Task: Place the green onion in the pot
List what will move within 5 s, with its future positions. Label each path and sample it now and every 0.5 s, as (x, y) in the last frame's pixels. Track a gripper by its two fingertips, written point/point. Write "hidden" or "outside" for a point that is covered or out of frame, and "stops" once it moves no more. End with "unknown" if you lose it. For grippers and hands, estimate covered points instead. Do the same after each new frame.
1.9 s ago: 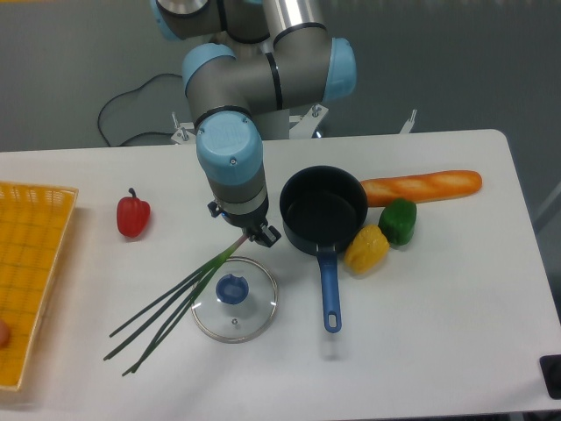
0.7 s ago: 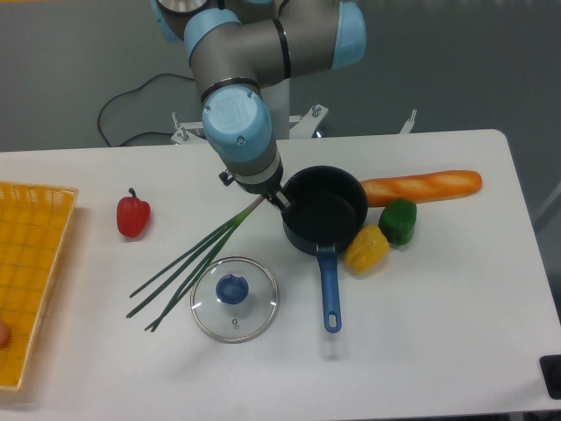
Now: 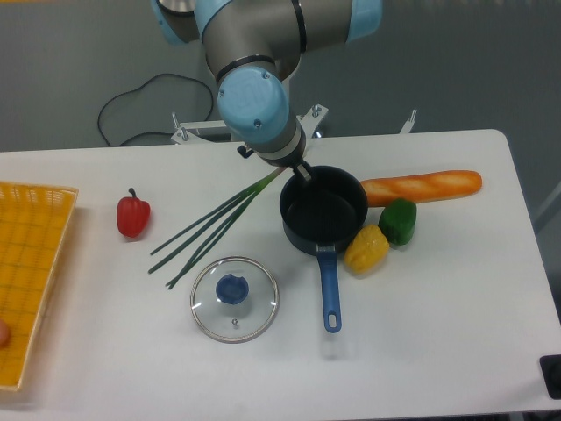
green onion: (224, 219) (252, 204) (281, 189) (300, 179) (304, 184) (306, 196) (301, 203) (300, 210) (299, 221) (296, 233) (311, 234)
gripper: (301, 166)/(294, 157) (321, 151)/(315, 142) (351, 140)/(345, 131) (374, 131)/(368, 122) (376, 132)/(369, 123) (379, 148)/(372, 139) (375, 156)/(368, 147) (375, 164)/(368, 155) (376, 167)/(370, 158) (357, 182)/(350, 173) (386, 185)/(379, 176)

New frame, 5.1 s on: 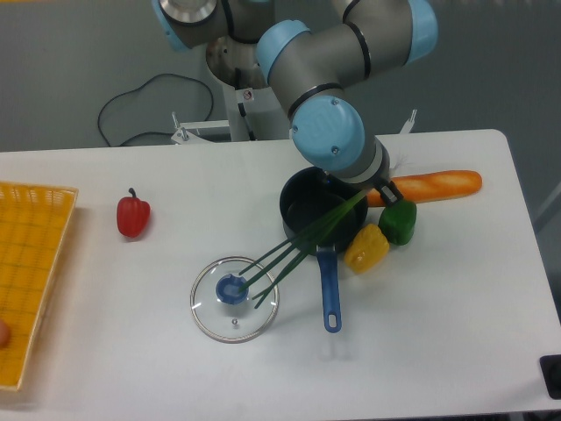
green onion: (315, 232) (325, 223) (331, 208) (346, 189) (356, 175) (367, 170) (377, 165) (360, 174) (351, 180) (366, 205) (366, 206)
gripper: (393, 182)/(386, 174) (406, 172)/(399, 163) (408, 161)/(401, 152) (424, 147)/(418, 137) (436, 130)/(431, 119) (439, 126)/(433, 115) (434, 131)/(429, 120) (420, 144)/(415, 134) (406, 152)/(401, 142) (409, 164)/(396, 132) (405, 175)/(387, 129)

